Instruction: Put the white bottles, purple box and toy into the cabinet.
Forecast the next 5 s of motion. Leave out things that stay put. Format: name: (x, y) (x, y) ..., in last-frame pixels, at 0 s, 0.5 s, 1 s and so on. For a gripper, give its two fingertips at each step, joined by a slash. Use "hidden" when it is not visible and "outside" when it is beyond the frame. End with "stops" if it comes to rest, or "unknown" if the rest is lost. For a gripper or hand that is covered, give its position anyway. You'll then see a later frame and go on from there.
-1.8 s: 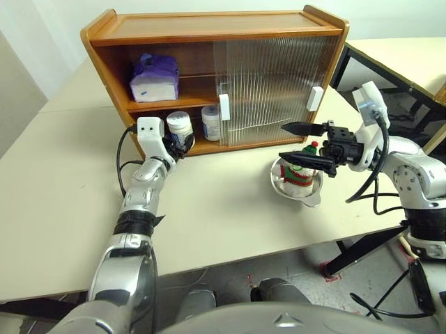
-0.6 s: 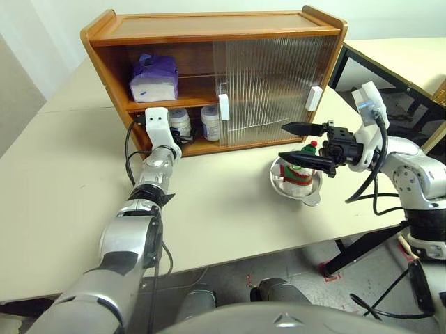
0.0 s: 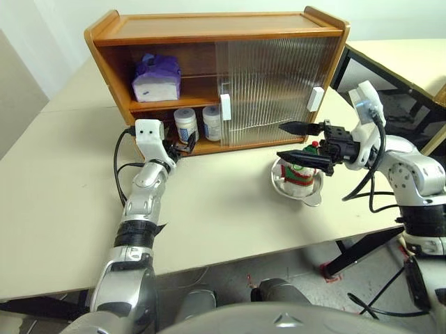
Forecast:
ribbed glass sliding door: (268, 93) (275, 94) (273, 94) (271, 93) (266, 93) (241, 95) (203, 98) (185, 98) (172, 98) (180, 97) (177, 97)
cracked ribbed glass sliding door: (275, 93) (280, 93) (278, 93) (276, 93) (275, 93) (275, 93) (275, 93) (275, 93) (277, 93) (284, 93) (283, 93)
left gripper: (167, 128)/(195, 131) (212, 127)/(238, 138) (220, 120)/(238, 127) (228, 113)/(239, 115) (230, 109)/(235, 109) (207, 107)/(212, 106) (173, 109)/(178, 108) (156, 110)/(161, 109) (143, 111)/(148, 111) (181, 114)/(198, 126) (191, 130)/(211, 151)
right gripper: (277, 154)/(279, 126) (276, 153)/(278, 126) (277, 153)/(279, 126) (277, 153)/(280, 126) (277, 153)/(280, 126) (277, 153)/(280, 126) (277, 152)/(279, 125) (276, 152)/(278, 125) (275, 152)/(277, 125) (274, 151)/(276, 125) (279, 142)/(284, 117)

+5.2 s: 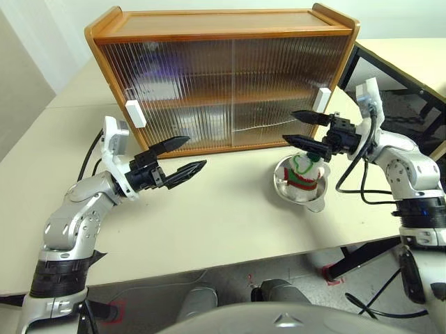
white bottle: (189, 125) (185, 126) (184, 126) (182, 126) (180, 127) (180, 127) (180, 127) (180, 127) (176, 127) (180, 126) (180, 126)
ribbed glass sliding door: (174, 97) (170, 97) (169, 97) (167, 97) (165, 97) (164, 97) (164, 97) (164, 97) (161, 97) (165, 97) (165, 97)
cracked ribbed glass sliding door: (281, 93) (276, 92) (275, 92) (268, 92) (252, 92) (227, 93) (205, 95) (187, 95) (180, 95) stops
white plush toy with green hat: (302, 177) (298, 175) (298, 175) (297, 176) (294, 176) (293, 176) (291, 176) (291, 175) stops
steel bowl: (301, 182) (297, 181) (297, 181) (296, 181) (295, 182) (293, 181) (291, 180) stops
left gripper: (190, 138)/(207, 161) (190, 134)/(206, 157) (186, 134)/(203, 157) (185, 133)/(201, 156) (184, 132)/(201, 156) (184, 132)/(201, 156) (184, 131)/(201, 155) (184, 131)/(201, 155) (184, 131)/(201, 155) (187, 131)/(205, 154) (193, 132)/(208, 156)
right gripper: (282, 136)/(291, 113) (323, 103)/(325, 101) (327, 97)/(329, 95) (316, 96)/(318, 94) (299, 93)/(301, 90) (274, 94)/(276, 91) (254, 106)/(255, 104) (238, 106)/(240, 104) (231, 105)/(233, 103) (247, 94)/(249, 91) (277, 107)/(293, 95)

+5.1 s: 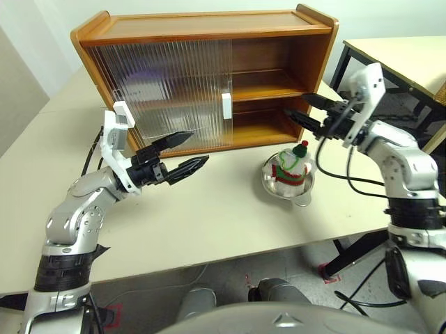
white plush toy with green hat: (289, 173) (289, 173) (291, 175) (293, 175) (294, 174) (295, 169) (297, 137) (290, 105) (281, 89) (278, 75) (277, 71)
right gripper: (284, 110)/(302, 95) (303, 157)/(316, 139) (302, 177)/(313, 159) (297, 182)/(308, 164) (293, 179)/(304, 164) (299, 169)/(305, 163) (303, 137)/(307, 132) (296, 106)/(300, 101) (287, 91)/(292, 86) (283, 77)/(288, 72) (281, 73)/(287, 68)

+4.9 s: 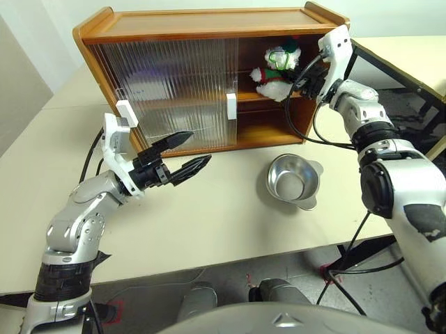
white plush toy with green hat: (277, 72) (275, 68) (274, 66) (272, 65) (272, 64) (272, 69) (268, 71) (263, 73) (279, 72) stops
left gripper: (194, 132)/(212, 155) (194, 135)/(213, 158) (194, 135)/(213, 158) (195, 134)/(214, 157) (199, 138)/(217, 161) (200, 142)/(217, 166) stops
right gripper: (282, 73)/(287, 68) (278, 71)/(284, 66) (271, 73)/(287, 63) (265, 75)/(290, 59) (266, 72)/(290, 57) (270, 63)/(294, 49) (291, 96)/(310, 88) (314, 134)/(325, 133) (328, 154)/(330, 139) (330, 179)/(331, 163) (322, 182)/(325, 166)

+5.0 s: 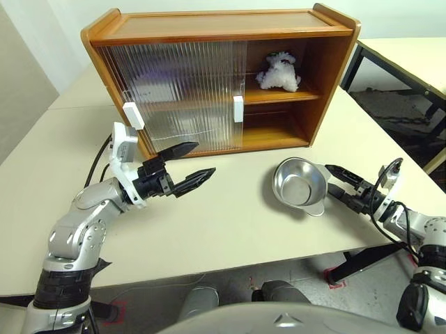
steel bowl: (300, 184) (299, 184) (294, 177) (285, 165) (275, 137) (274, 123) (270, 124) stops
left gripper: (199, 143)/(216, 168) (197, 145)/(214, 170) (195, 145)/(213, 170) (195, 145)/(213, 170) (195, 145)/(212, 171) (194, 145)/(211, 169) (191, 143)/(209, 168) (187, 142)/(205, 167) (186, 142)/(204, 167) (188, 141)/(206, 166) (190, 141)/(208, 166)
right gripper: (322, 182)/(325, 166) (320, 175)/(320, 163) (316, 163)/(316, 159) (307, 150)/(307, 146) (299, 127)/(301, 124) (300, 117)/(303, 113) (293, 120)/(296, 117) (293, 120)/(296, 117) (293, 125)/(298, 113) (292, 131)/(298, 117) (287, 141)/(289, 131)

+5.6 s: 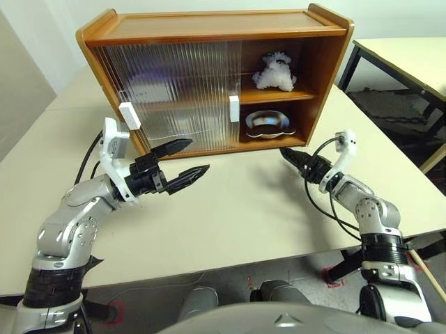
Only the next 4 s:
cracked ribbed glass sliding door: (188, 97) (188, 97) (188, 97) (191, 96) (202, 95) (215, 95) (242, 93) (271, 92) (272, 92)
right gripper: (282, 152)/(279, 148) (252, 143)/(261, 138) (233, 126)/(237, 123) (221, 111)/(225, 109) (235, 106)/(238, 105) (249, 105)/(253, 104) (275, 103)/(280, 102) (303, 102)/(308, 101) (289, 113)/(302, 108)

